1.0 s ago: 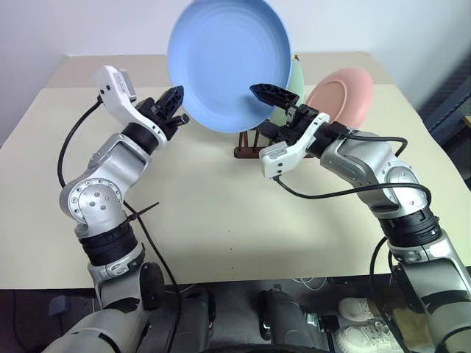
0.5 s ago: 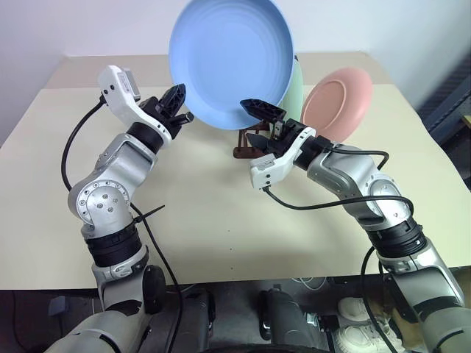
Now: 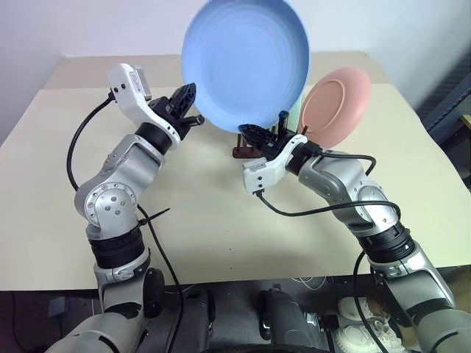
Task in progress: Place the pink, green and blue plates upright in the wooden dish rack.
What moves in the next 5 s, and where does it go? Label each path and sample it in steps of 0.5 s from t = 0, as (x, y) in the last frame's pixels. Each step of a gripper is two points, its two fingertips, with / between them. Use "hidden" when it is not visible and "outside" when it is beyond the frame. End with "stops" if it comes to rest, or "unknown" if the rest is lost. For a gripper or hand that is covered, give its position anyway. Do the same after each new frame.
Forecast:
blue plate: (246, 64) (248, 63) (275, 32) (296, 9) (306, 1) (283, 18) (261, 45) (252, 62) (255, 70) (256, 82) (253, 95)
left gripper: (194, 84)/(190, 88) (198, 83)/(191, 86) (185, 77)/(160, 80) (187, 121)/(164, 112) (190, 147)/(173, 131) (186, 158)/(172, 136) (179, 166)/(168, 140) (176, 162)/(164, 134) (173, 146)/(156, 116) (169, 141)/(152, 112) (169, 142)/(152, 112)
right gripper: (238, 127)/(243, 135) (242, 125)/(245, 131) (257, 100)/(261, 106) (266, 80)/(269, 88) outside outside (263, 28)/(266, 37) (261, 37)/(264, 45) (263, 48)/(265, 55) (263, 60)/(265, 67) (258, 68)/(261, 76)

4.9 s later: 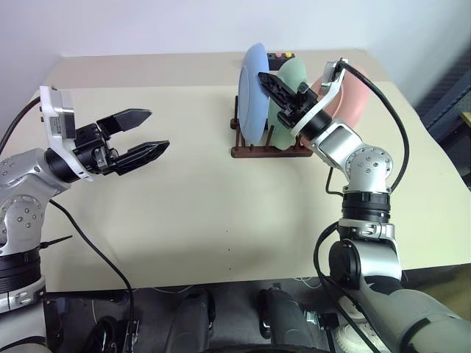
blue plate: (254, 93) (250, 100) (248, 104) stops
pink plate: (334, 108) (334, 108) (334, 108) (334, 108) (334, 108) (334, 108) (325, 106) (318, 104) stops
left gripper: (169, 142)/(152, 112) (170, 142)/(153, 112) (172, 143)/(155, 113) (181, 146)/(164, 116) (186, 148)/(170, 120) stops
right gripper: (258, 73)/(261, 79) (259, 47)/(264, 61) (272, 19)/(276, 38) (298, 64)/(307, 61) (359, 66)/(364, 63) (378, 79)/(382, 77) (357, 81)/(359, 83) (345, 74)/(348, 74) (324, 54)/(328, 52) (302, 72)/(306, 69) (315, 64)/(323, 57)

